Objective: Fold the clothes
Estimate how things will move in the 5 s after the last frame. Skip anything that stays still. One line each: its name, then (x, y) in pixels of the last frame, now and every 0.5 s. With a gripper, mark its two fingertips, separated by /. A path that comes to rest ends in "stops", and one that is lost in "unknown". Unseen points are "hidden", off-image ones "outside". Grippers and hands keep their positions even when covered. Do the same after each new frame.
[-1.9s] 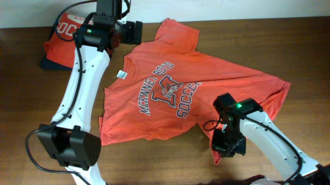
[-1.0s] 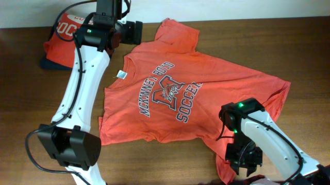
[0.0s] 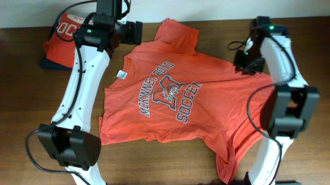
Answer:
red soccer T-shirt: (187, 95) (187, 95) (187, 95) (187, 95) (188, 94) (189, 92) (190, 89) (192, 86) (194, 82) stops
robot's left gripper: (108, 26)/(136, 30) (108, 26)/(136, 30) (108, 26)/(136, 30) (108, 26)/(136, 30) (108, 26)/(136, 30) (108, 26)/(136, 30) (108, 26)/(136, 30) (108, 26)/(136, 30) (108, 26)/(136, 30) (104, 61)/(131, 62) (90, 88)/(117, 86)
robot's right gripper: (235, 72)/(240, 73) (223, 78)/(223, 78) (225, 84)/(225, 84) (221, 84)/(230, 86) (225, 83)/(225, 83) (223, 74)/(223, 74) (225, 59)/(225, 59) (220, 49)/(234, 51) (269, 43)/(287, 49) (290, 66)/(307, 74) (275, 86)/(292, 96)

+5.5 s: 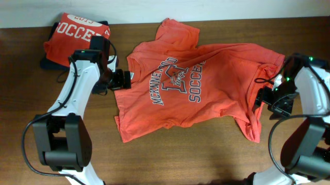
robot's left gripper: (106, 90)/(129, 87) (115, 104)/(136, 101) (119, 112)/(135, 109) (123, 112)/(132, 110) (120, 115)/(125, 114) (121, 120)/(125, 119) (128, 114)/(128, 114) (127, 90)/(127, 90) (116, 91)/(129, 88) (104, 99)/(115, 96) (107, 104)/(115, 101)
robot's right gripper: (253, 110)/(269, 118) (246, 113)/(265, 122) stops

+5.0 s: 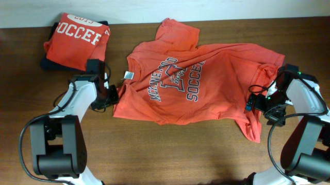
robot's left gripper: (107, 104)/(115, 101) (107, 107)/(117, 104) (114, 113)/(114, 113) (122, 128)/(122, 128) (124, 117)/(131, 113) (118, 124)/(129, 123) (119, 128)/(128, 129) (120, 132)/(128, 133) (125, 132)/(125, 132) (143, 107)/(143, 107) (129, 82)/(133, 82)

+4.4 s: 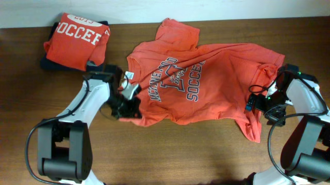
robot's left gripper: (141, 116)/(141, 116) (133, 85)/(133, 85) (117, 87)/(129, 85) (117, 90)/(129, 89) (120, 90)/(132, 90) (120, 91)/(132, 93) (121, 92)/(132, 94) (122, 94)/(131, 96) (127, 96)/(127, 96) (131, 102)/(131, 102) (121, 95)/(121, 95)
robot's right gripper: (245, 112)/(267, 123) (245, 112)/(267, 123) (245, 112)/(267, 123) (245, 112)/(267, 123) (245, 112)/(267, 123) (245, 112)/(267, 123) (245, 112)/(267, 123) (245, 112)/(267, 123) (245, 112)/(267, 123) (245, 112)/(267, 123) (236, 112)/(253, 125)

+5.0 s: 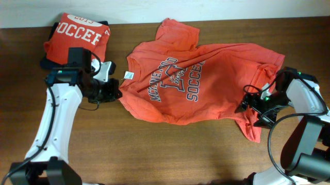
red soccer T-shirt: (197, 81) (197, 81) (197, 81) (197, 81) (198, 81) (199, 82) (199, 83) (200, 85) stops
robot's left gripper: (121, 95)/(121, 95) (120, 97)/(120, 97) (120, 97)/(120, 97) (120, 96)/(120, 96) (113, 87)/(113, 87) (97, 95)/(97, 95) (102, 113)/(102, 113) (111, 135)/(111, 135) (125, 131)/(125, 131) (131, 113)/(131, 113) (130, 124)/(130, 124)
robot's right gripper: (236, 112)/(253, 125) (249, 125)/(262, 135) (249, 136)/(262, 145) (252, 138)/(252, 139) (274, 117)/(275, 117) (280, 121)/(280, 121) (271, 137)/(272, 138) (270, 141)/(270, 141) stops

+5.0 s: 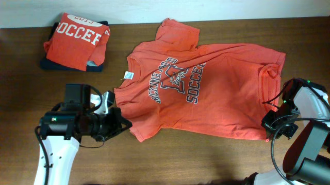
robot's left gripper: (130, 124)/(130, 124) (139, 126)/(139, 126) (150, 123)/(150, 123) (144, 134)/(144, 134) (121, 143)/(121, 143) (115, 149)/(126, 142) (117, 118)/(128, 115) (122, 125)/(131, 122) (126, 121)/(126, 121) (122, 122)/(128, 120) (125, 124)/(129, 124)
robot's right gripper: (268, 139)/(269, 139) (268, 139)/(268, 139) (267, 138)/(268, 138) (266, 138)/(267, 138) (266, 138)/(266, 138) (266, 138)/(266, 138) (265, 136)/(267, 138) (255, 129)/(277, 145) (255, 129)/(277, 145) (257, 120)/(278, 136) (259, 111)/(279, 127)

